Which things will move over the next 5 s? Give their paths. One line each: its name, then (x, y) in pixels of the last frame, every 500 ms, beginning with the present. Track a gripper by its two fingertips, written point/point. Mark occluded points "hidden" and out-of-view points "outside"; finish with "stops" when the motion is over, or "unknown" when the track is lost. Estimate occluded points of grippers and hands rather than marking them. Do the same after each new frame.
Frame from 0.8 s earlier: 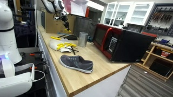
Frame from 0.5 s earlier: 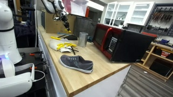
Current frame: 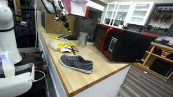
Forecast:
gripper: (69, 31)/(69, 30) (66, 30)/(66, 30) (65, 30)/(66, 30) (66, 31)/(66, 31) (63, 34)/(65, 34) (63, 33)/(67, 32) (66, 31)/(70, 29) (72, 31)/(74, 29) (74, 37)/(72, 35) (75, 38)/(75, 37) (74, 38)/(74, 38)

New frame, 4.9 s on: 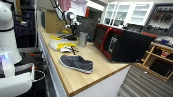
gripper: (74, 38)/(74, 38) (74, 39)/(74, 39) (75, 38)/(75, 38) (74, 39)/(74, 39) (75, 37)/(75, 37) (74, 35)/(74, 35) (74, 30)/(73, 29) (72, 25)/(69, 25) (72, 23)/(67, 23) (72, 20)/(66, 20) (71, 18)/(64, 17)

